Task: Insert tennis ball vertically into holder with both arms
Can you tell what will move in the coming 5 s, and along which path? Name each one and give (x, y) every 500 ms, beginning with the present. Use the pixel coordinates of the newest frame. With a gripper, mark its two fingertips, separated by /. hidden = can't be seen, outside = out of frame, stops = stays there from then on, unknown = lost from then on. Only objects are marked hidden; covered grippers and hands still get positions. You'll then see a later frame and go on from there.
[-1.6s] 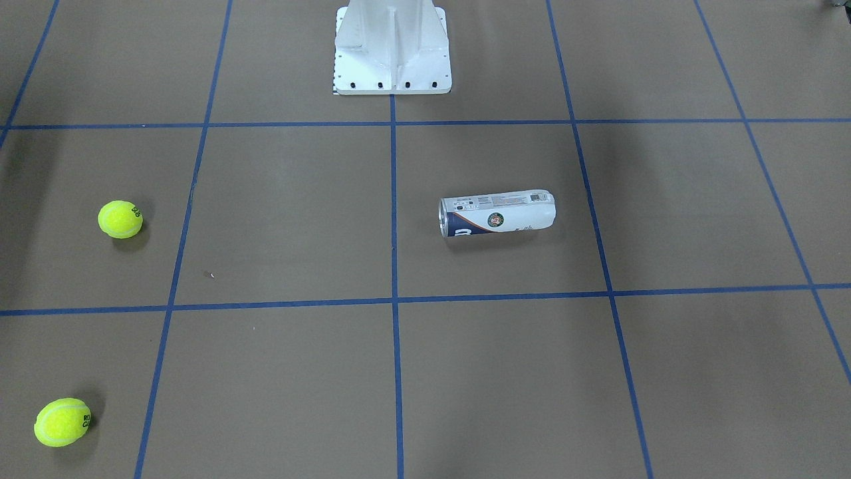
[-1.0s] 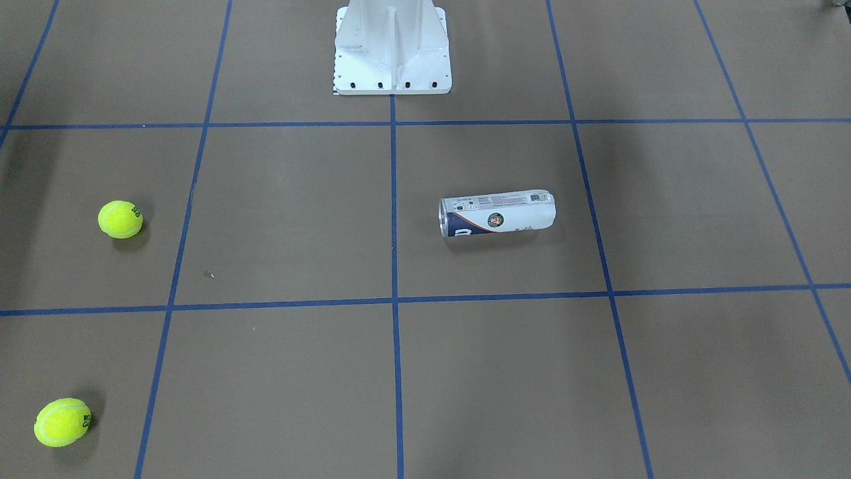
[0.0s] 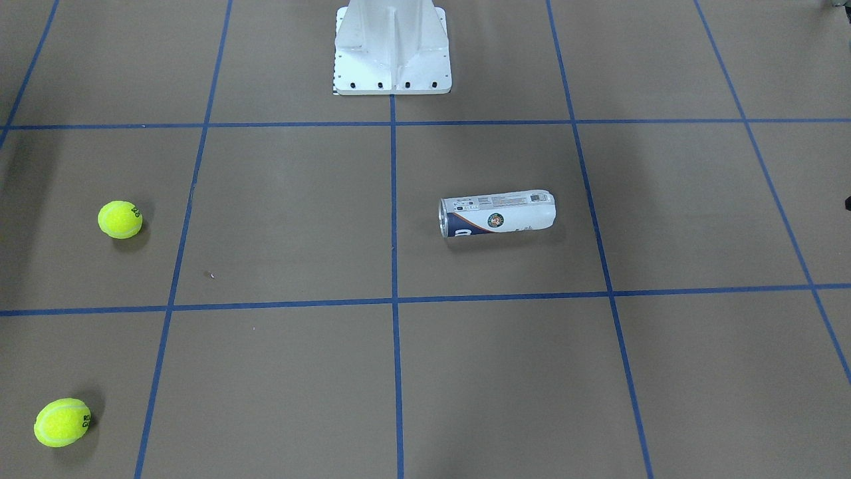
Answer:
white tennis ball can: (497, 213) (497, 213) (497, 213) (497, 214) (497, 215) (497, 216) (500, 229) (503, 241) stops
robot's left gripper: outside/(845, 209) (774, 270)/(716, 223) (628, 263)/(589, 212) (520, 241)/(493, 192) (460, 226)/(441, 183) (456, 218)/(440, 176) (453, 216)/(440, 175) (454, 228)/(446, 187) (454, 248)/(448, 208) (451, 259)/(444, 219) (455, 265)/(448, 224)

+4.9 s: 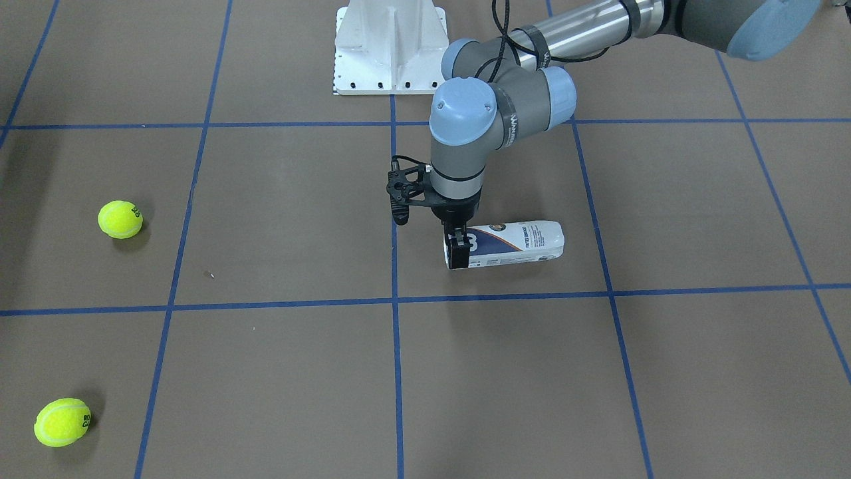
white tennis ball can: (504, 245) (504, 245) (504, 246) (504, 246) (504, 246) (501, 242) (493, 235) (473, 221) (453, 207) (437, 194) (433, 194)
robot's left gripper: (455, 265)/(448, 224) (453, 266)/(446, 226) (449, 271)/(443, 231) (451, 273)/(445, 233) (453, 273)/(447, 234) (449, 269)/(444, 236) (438, 261)/(433, 227) (429, 233)/(416, 199) (428, 221)/(405, 186) (430, 206)/(402, 168) (430, 201)/(403, 161)

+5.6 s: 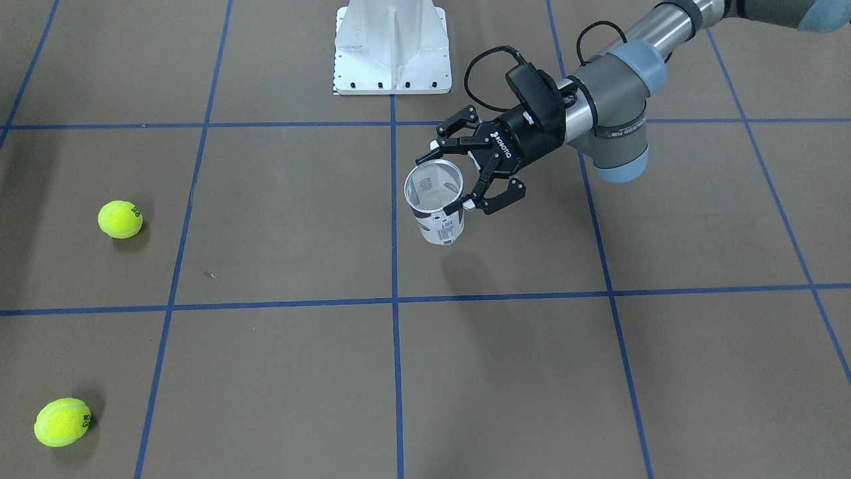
robot's left gripper: (442, 209)/(418, 167) (439, 201)/(415, 161) (439, 201)/(415, 162) (440, 203)/(416, 166) (441, 207)/(417, 170) (442, 211)/(418, 174) (441, 210)/(417, 173) (442, 211)/(416, 169) (442, 209)/(414, 165) (444, 208)/(415, 162) (452, 188)/(423, 141)

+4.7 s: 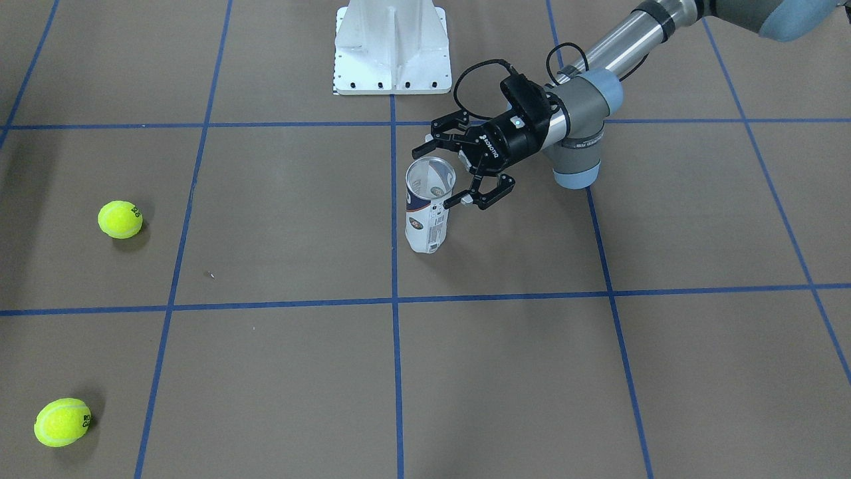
robot's left gripper: (443, 202)/(414, 156) (466, 183)/(437, 136) (483, 184)/(454, 136) (491, 196)/(464, 151) (492, 207)/(466, 165) (477, 213)/(453, 172) (463, 215)/(441, 175) (456, 218)/(435, 178) (456, 220)/(434, 180) (447, 227)/(426, 186) (447, 230)/(426, 190)

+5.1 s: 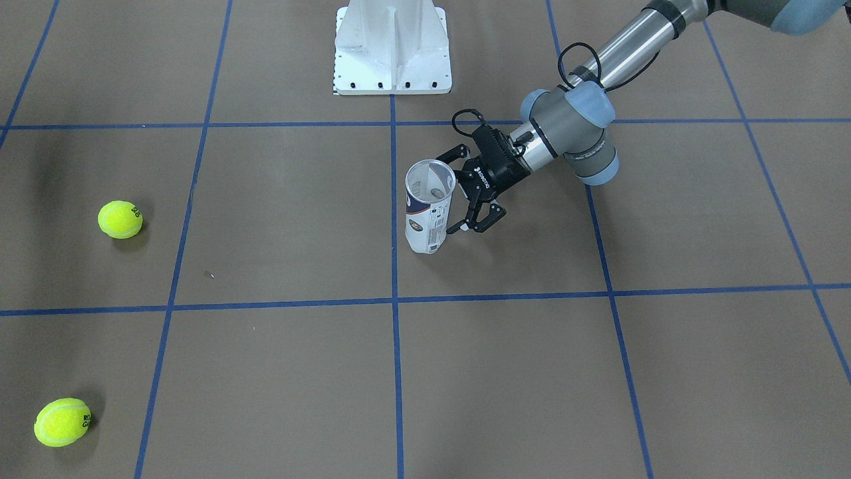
robot's left gripper: (446, 230)/(425, 190) (443, 235)/(421, 196) (436, 237)/(415, 197) (434, 241)/(412, 202) (433, 243)/(410, 204) (428, 241)/(408, 208) (426, 239)/(408, 210) (426, 239)/(407, 208) (431, 241)/(407, 203) stops
robot's right gripper: outside outside outside (9, 215)/outside (17, 215)/outside (19, 215)/outside (41, 219)/outside (75, 223)/(16, 241) (100, 221)/(43, 238) (134, 222)/(80, 236) (137, 220)/(84, 232)

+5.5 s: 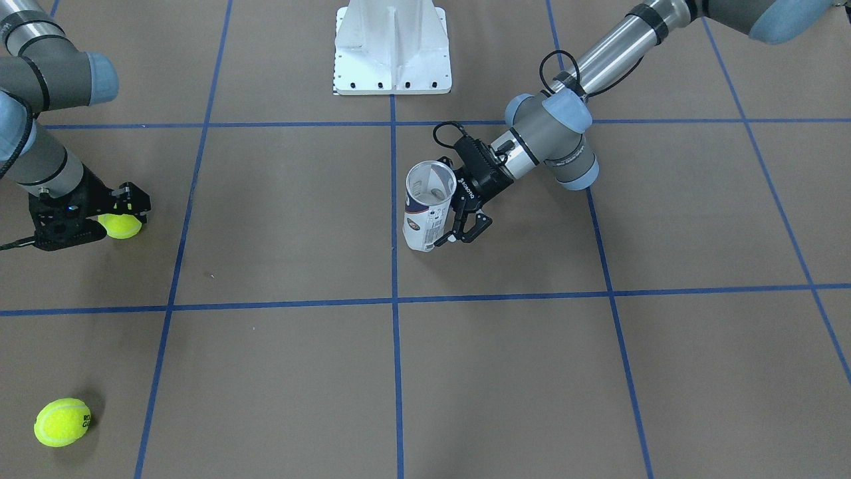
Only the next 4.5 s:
yellow tennis ball: (121, 220) (122, 220) (122, 220) (122, 220) (158, 213) (195, 207) (231, 201) (298, 195) (367, 188) (436, 181)
robot's right gripper: (144, 221)/(92, 232) (144, 220)/(93, 231) (145, 223)/(107, 232) (141, 223)/(106, 233) (156, 229)/(120, 243) (202, 224)/(164, 241) (253, 203)/(213, 221) (374, 168)/(333, 187) (458, 177)/(419, 193) (463, 182)/(425, 197)

